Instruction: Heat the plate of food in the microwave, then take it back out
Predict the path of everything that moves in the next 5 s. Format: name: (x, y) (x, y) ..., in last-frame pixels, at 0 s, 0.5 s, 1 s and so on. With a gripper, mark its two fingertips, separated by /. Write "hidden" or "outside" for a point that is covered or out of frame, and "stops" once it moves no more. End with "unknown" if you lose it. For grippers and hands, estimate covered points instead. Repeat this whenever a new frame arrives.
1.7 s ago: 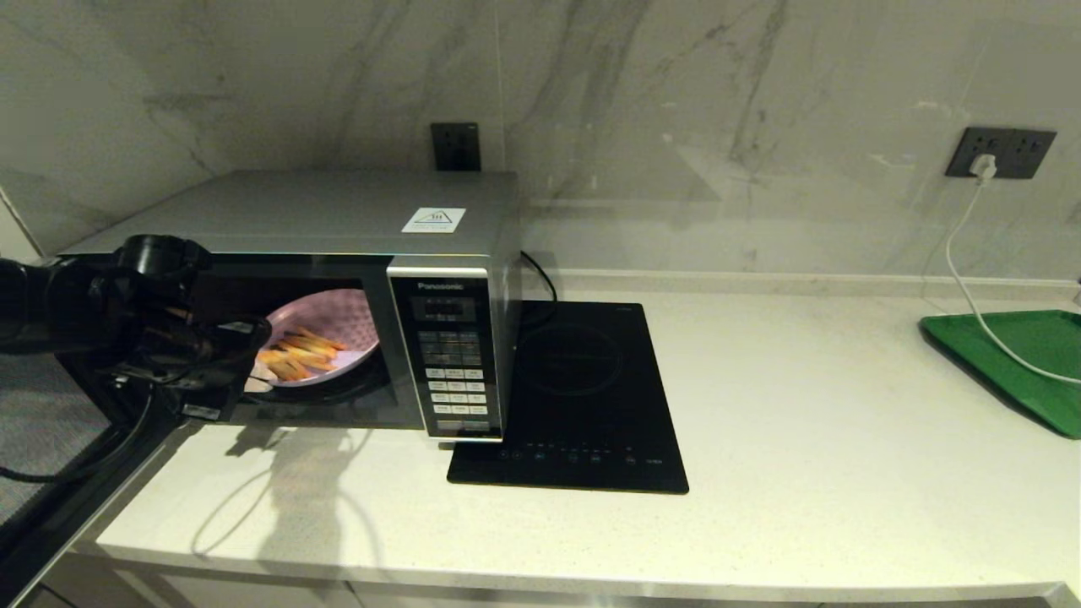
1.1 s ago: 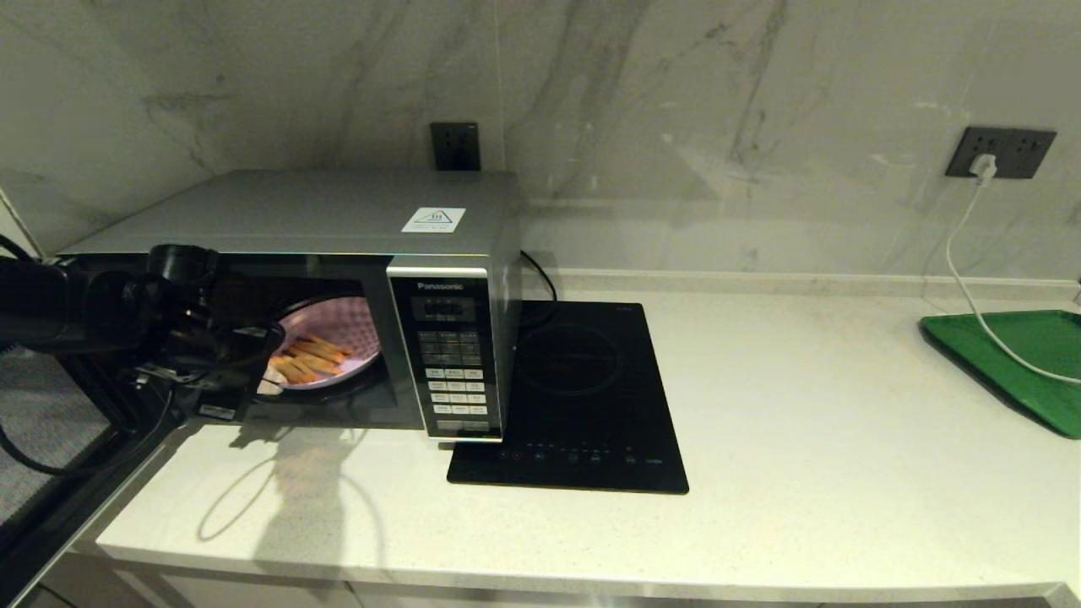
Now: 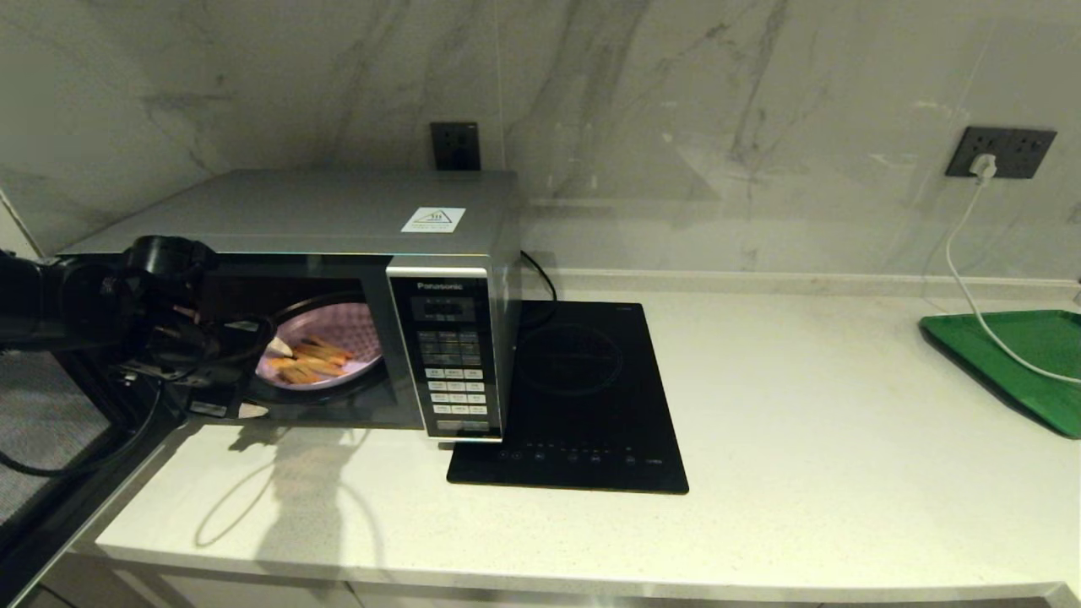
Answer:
silver microwave door with dark window: (59, 419) (59, 419) (59, 419) (59, 419) (59, 419) (59, 419) (65, 431) (71, 445) (206, 410) (230, 375) (236, 365)
robot's left gripper: (258, 405)/(282, 351) (240, 404)/(263, 355) (161, 357)/(162, 355) outside outside outside outside outside (74, 408)/(77, 406) (222, 394)/(225, 393) (300, 361)/(302, 360)

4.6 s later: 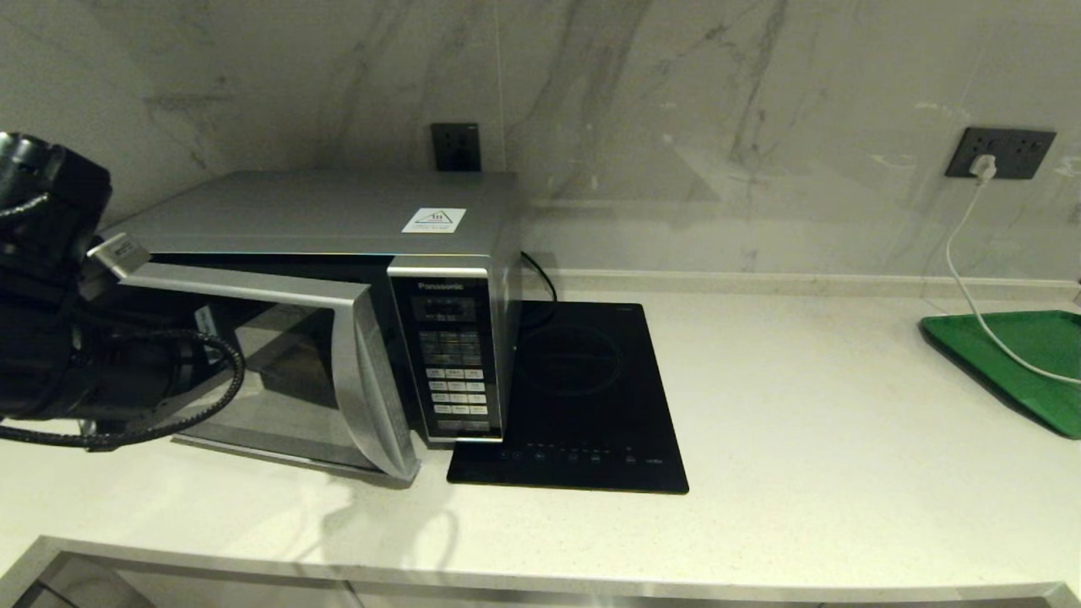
robot's left gripper: (246, 384)/(249, 382) (308, 358)/(310, 356) (328, 322)/(330, 321) (336, 281)/(338, 280) (341, 274)/(343, 273) (332, 385)/(334, 384) (389, 423)/(391, 423) (460, 463)/(462, 464) (473, 458)/(475, 458) (472, 438)/(474, 438) (473, 429)/(475, 429)

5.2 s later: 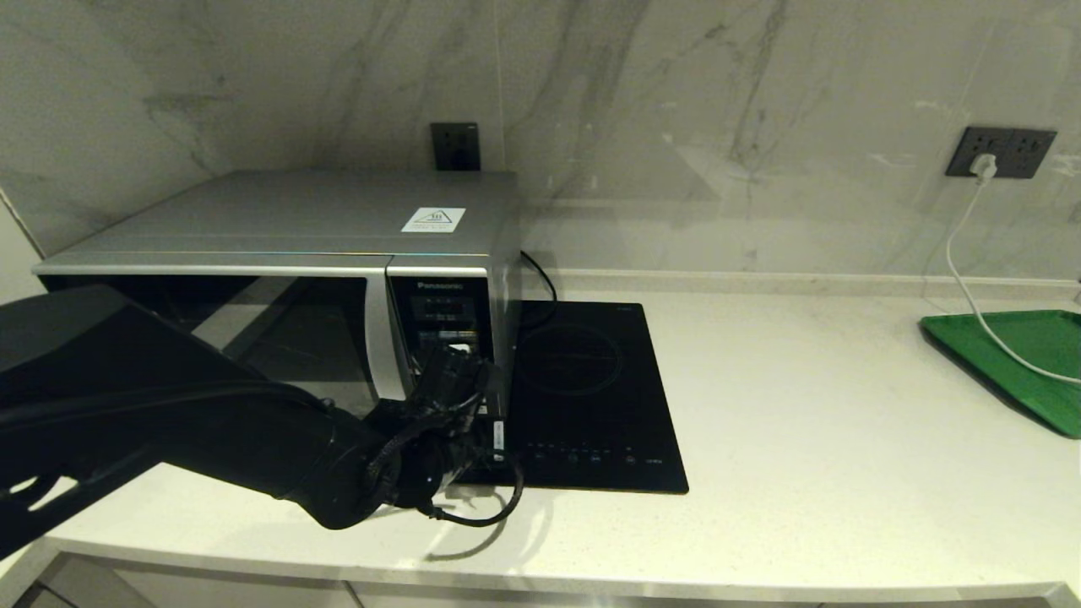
robot's left gripper: (473, 427)/(475, 427) (471, 428)/(473, 428) (468, 461)/(470, 461) (391, 469)/(393, 469) (46, 504)/(50, 503) outside outside outside outside (78, 372)/(81, 372) (223, 318)/(222, 317)

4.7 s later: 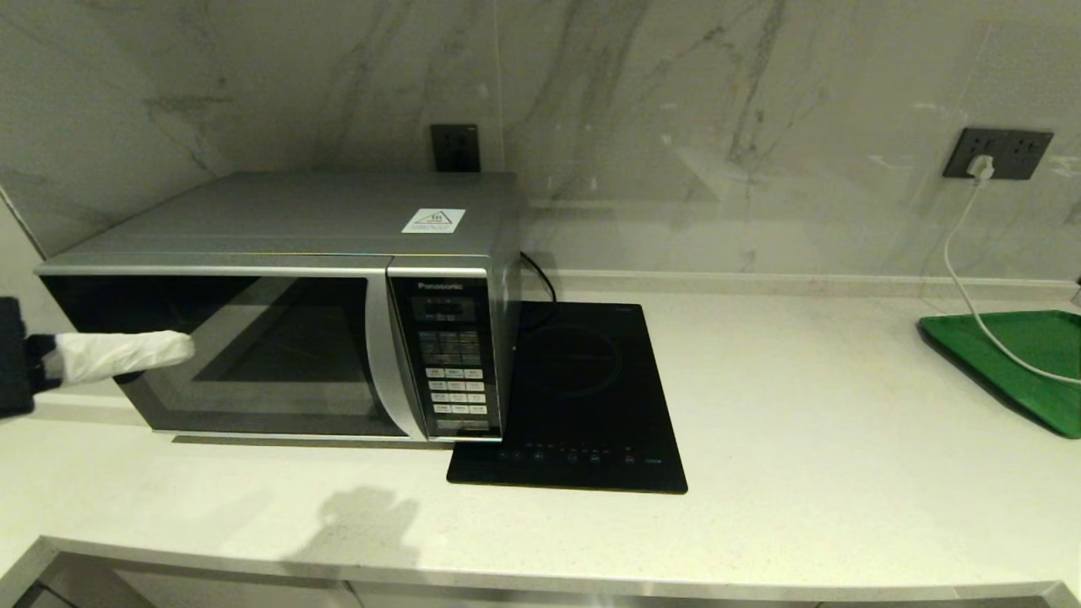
robot's left gripper: (179, 341)/(180, 340) (231, 333)/(230, 332) (271, 397)/(263, 395) (308, 402)/(297, 403) (359, 387)/(360, 398) (374, 384)/(376, 397) (399, 386)/(400, 403) (411, 388)/(410, 419) (413, 401)/(410, 434) (393, 433)/(382, 445) (323, 447)/(317, 447)

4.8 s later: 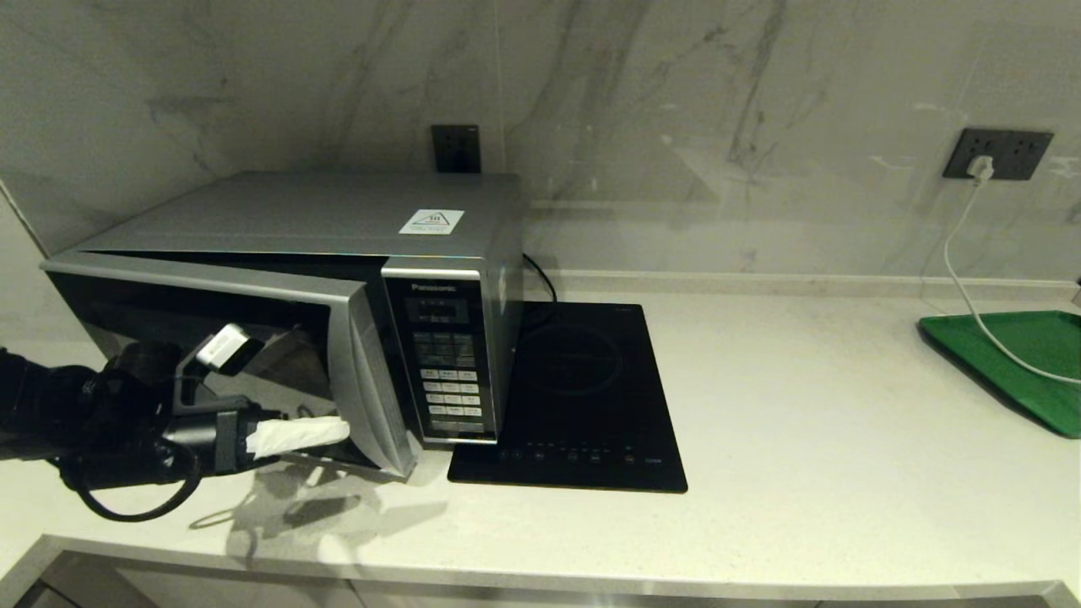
silver microwave door with dark window: (231, 363) (228, 369) (224, 374) (223, 377) (223, 377) (223, 377) (223, 377) (223, 377) (223, 377) (185, 398) (141, 423)
robot's left gripper: (364, 440)/(355, 444) (226, 459)/(230, 455) (7, 445)/(80, 449) outside outside outside (59, 138)/(63, 138) (195, 234)/(197, 234) (256, 257)/(258, 257) (273, 282)/(276, 282) (202, 298)/(205, 298)

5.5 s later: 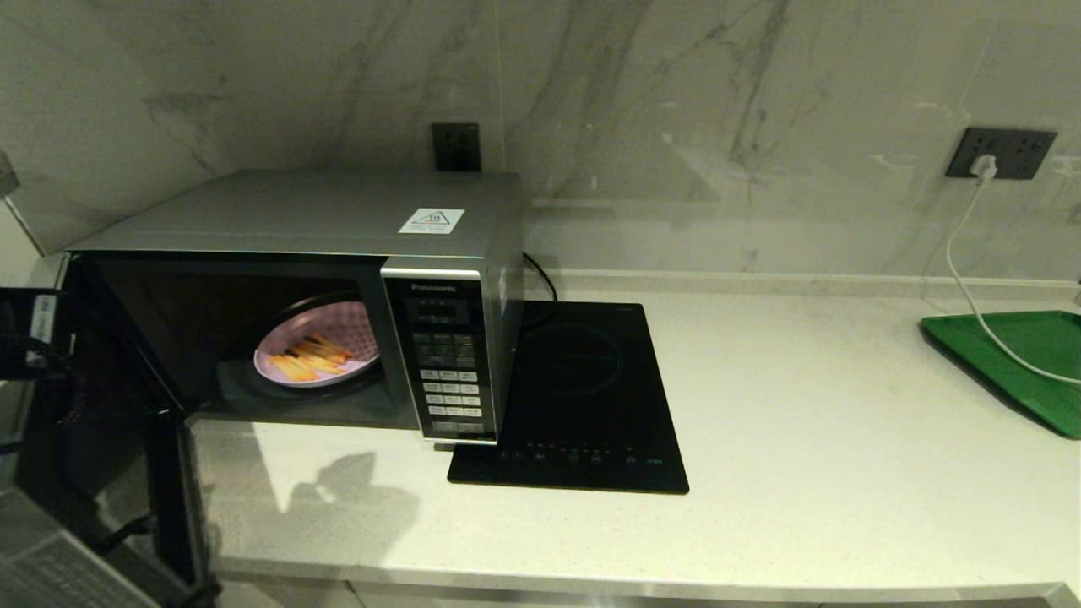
pink plate of fries: (319, 345) (319, 345) (319, 345) (319, 345) (319, 345) (319, 345) (317, 347) (315, 349) (314, 345) (312, 334) (311, 324)
silver microwave door with dark window: (95, 449) (64, 435) (61, 423) (58, 413) stops
robot's left gripper: (43, 337)/(47, 337) (0, 307)/(5, 307) (192, 358)/(194, 356) (218, 402)/(241, 363) (247, 422)/(278, 358) (269, 438)/(302, 368) (271, 449)/(305, 376) (273, 457)/(309, 384) (287, 428)/(299, 403) (290, 413)/(293, 407) (290, 375)/(292, 371)

